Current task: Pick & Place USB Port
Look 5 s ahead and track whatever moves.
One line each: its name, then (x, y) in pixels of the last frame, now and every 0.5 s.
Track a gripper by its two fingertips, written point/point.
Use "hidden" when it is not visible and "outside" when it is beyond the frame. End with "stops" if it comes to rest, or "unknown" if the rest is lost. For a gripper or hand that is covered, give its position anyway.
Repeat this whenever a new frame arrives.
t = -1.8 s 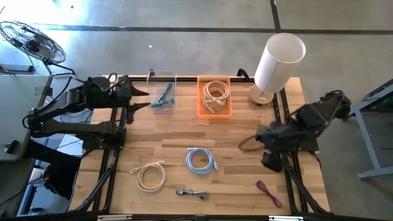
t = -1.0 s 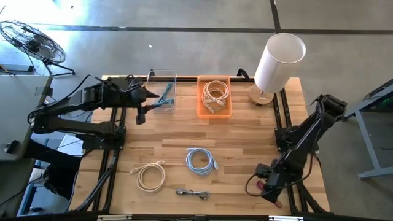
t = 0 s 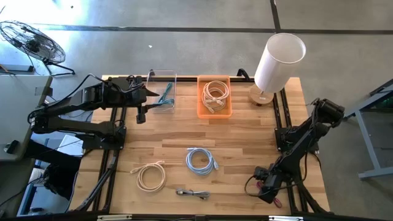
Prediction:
red bundled cable: (269, 194) (269, 193) (267, 185) (248, 162) (231, 144) (216, 130) (210, 130) (208, 124) (206, 123) (204, 122) (203, 121)
robot's left gripper: (159, 95)/(160, 104) (159, 95)/(160, 104) (160, 96)/(161, 104) (166, 100)/(166, 108) (177, 97)/(176, 105) (193, 108)/(190, 117) (203, 121)/(199, 128) (203, 122)/(199, 129) (204, 120)/(201, 127) stops
robot's right gripper: (264, 197)/(268, 186) (266, 185)/(268, 181) (265, 179)/(265, 178) (242, 158)/(242, 158) (227, 139)/(227, 139) (216, 127)/(216, 127) (208, 128)/(208, 128) (208, 121)/(208, 121) (203, 126)/(203, 126) (202, 120)/(202, 120) (202, 118)/(202, 118)

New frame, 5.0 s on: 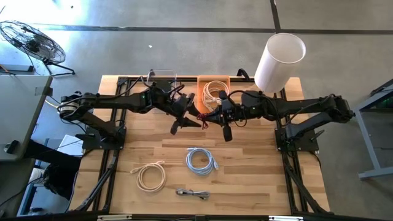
red bundled cable: (203, 121) (203, 119) (203, 119) (198, 118) (179, 113) (163, 104) (156, 97) stops
robot's left gripper: (205, 118)/(202, 126) (207, 117)/(204, 124) (208, 120)/(207, 121) (204, 121)/(204, 122) (175, 109)/(175, 109) (161, 96)/(161, 97) (157, 91)/(156, 92) (160, 87)/(158, 91) (155, 102)/(152, 108) (143, 130)/(142, 138) (143, 150)/(142, 157)
robot's right gripper: (202, 118)/(202, 118) (202, 117)/(202, 117) (202, 117)/(202, 117) (204, 119)/(204, 114) (212, 124)/(212, 115) (213, 127)/(213, 117) (214, 133)/(214, 123) (214, 132)/(214, 122) (215, 133)/(215, 123) (215, 133)/(215, 123) (216, 138)/(215, 128)

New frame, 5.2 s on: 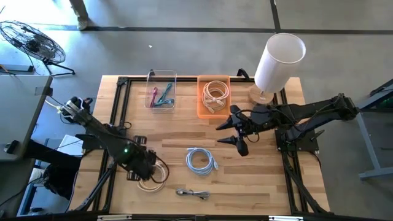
cream coiled cable: (150, 177) (150, 177) (151, 178) (151, 178) (153, 171) (168, 148) (180, 129) (193, 121) stops
robot's left gripper: (143, 154)/(142, 162) (150, 160)/(149, 168) (149, 163)/(148, 171) (150, 167)/(150, 172) (156, 163)/(156, 165) (173, 127)/(173, 130) (187, 114)/(186, 117) (204, 110)/(202, 112) (206, 110)/(205, 112) (207, 111)/(206, 113) (208, 116)/(207, 117)
robot's right gripper: (217, 141)/(216, 131) (223, 155)/(220, 144) (224, 159)/(221, 148) (224, 157)/(221, 146) (223, 156)/(219, 145) (217, 139)/(217, 126) (214, 126)/(217, 116) (213, 121)/(218, 110) (206, 122)/(210, 111) (205, 121)/(208, 109) (205, 116)/(207, 111)

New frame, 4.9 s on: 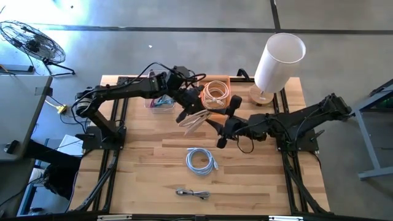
cream coiled cable: (195, 120) (195, 120) (201, 116) (207, 109) (208, 105) (209, 102) (212, 98) stops
robot's left gripper: (208, 116)/(207, 117) (208, 116)/(207, 117) (208, 109)/(204, 117) (173, 85)/(174, 93) (171, 88)/(171, 96) (169, 91)/(169, 100) (167, 91)/(167, 100) (166, 93)/(166, 101) (166, 109)/(164, 117) (177, 128)/(175, 135) (187, 145)/(185, 151)
robot's right gripper: (205, 118)/(207, 110) (207, 111)/(207, 111) (210, 110)/(210, 110) (220, 104)/(220, 104) (215, 99)/(215, 99) (214, 93)/(214, 93) (219, 91)/(219, 90) (218, 98)/(220, 94) (213, 98)/(218, 89) (218, 111)/(222, 101) (223, 122)/(227, 111)

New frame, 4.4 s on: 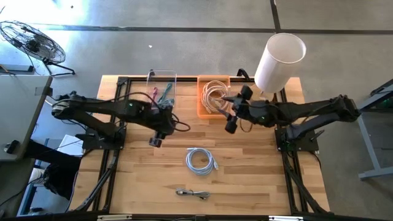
light blue coiled cable: (201, 161) (202, 162) (202, 164) (203, 166) (199, 164) (204, 136) (205, 129) (206, 127) (205, 126) (205, 124) (206, 117)
robot's left gripper: (174, 125)/(171, 133) (185, 141)/(184, 148) (191, 144)/(192, 151) (194, 153)/(195, 159) (193, 153)/(193, 154) (195, 124)/(196, 125) (194, 114)/(194, 116) (196, 113)/(197, 114) (197, 113)/(197, 115) (199, 110)/(199, 111) (195, 106)/(195, 113)
robot's right gripper: (216, 108)/(221, 99) (222, 120)/(226, 109) (227, 129)/(232, 118) (231, 131)/(236, 120) (232, 134)/(236, 123) (240, 140)/(241, 128) (230, 129)/(232, 121) (220, 125)/(222, 117) (210, 127)/(212, 120) (204, 130)/(205, 125) (204, 124)/(205, 123)

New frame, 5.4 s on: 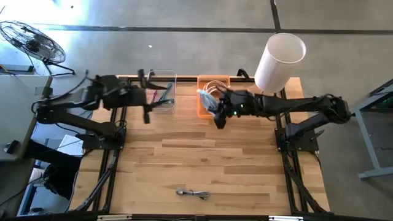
light blue coiled cable: (208, 103) (210, 99) (212, 96) (212, 96) (212, 98) (212, 101) stops
robot's left gripper: (170, 90)/(171, 100) (162, 96)/(162, 105) (164, 100)/(164, 109) (164, 100)/(164, 109) (159, 105)/(159, 114) (161, 110)/(160, 118) (167, 140)/(166, 147) (174, 163)/(173, 171) (177, 178)/(176, 187) (181, 183)/(179, 191) (186, 189)/(182, 196)
robot's right gripper: (207, 110)/(208, 109) (209, 104)/(210, 103) (213, 97)/(214, 96) (213, 99)/(213, 97) (210, 101)/(214, 94) (211, 97)/(217, 88) (217, 122)/(219, 112) (230, 147)/(227, 134) (236, 164)/(233, 150) (233, 176)/(231, 161) (230, 174)/(228, 160)

